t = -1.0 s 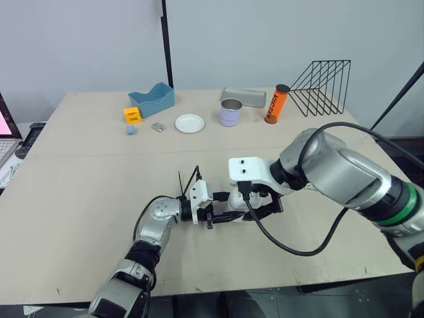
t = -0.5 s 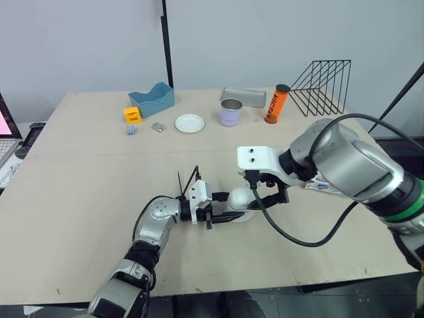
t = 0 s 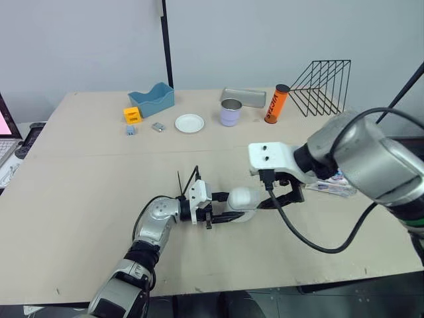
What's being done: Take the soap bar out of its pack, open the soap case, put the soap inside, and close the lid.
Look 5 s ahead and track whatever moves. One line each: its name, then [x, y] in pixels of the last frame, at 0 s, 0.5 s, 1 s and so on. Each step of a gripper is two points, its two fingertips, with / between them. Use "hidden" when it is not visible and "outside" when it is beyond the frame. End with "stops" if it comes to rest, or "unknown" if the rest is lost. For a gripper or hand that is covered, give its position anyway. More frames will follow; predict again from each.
white soap case with red latch: [242, 204] [242, 204] [242, 204] [242, 204] [242, 204] [242, 204] [242, 204] [242, 204] [242, 204] [223, 197] [215, 191]
left gripper: [245, 213]/[242, 197] [245, 213]/[242, 197] [245, 213]/[242, 197] [244, 213]/[242, 197] [244, 213]/[242, 197] [244, 213]/[241, 197] [243, 213]/[240, 197] [244, 213]/[241, 197] [244, 213]/[241, 197] [226, 202]/[223, 189] [218, 193]/[213, 186]
right gripper: [256, 207]/[252, 174] [249, 193]/[248, 178] [245, 188]/[245, 185] [244, 191]/[244, 188] [245, 193]/[245, 191] [243, 198]/[243, 195] [238, 191]/[237, 188] [238, 192]/[238, 189] [232, 181]/[234, 176] [245, 171]/[254, 157] [256, 163]/[271, 142]

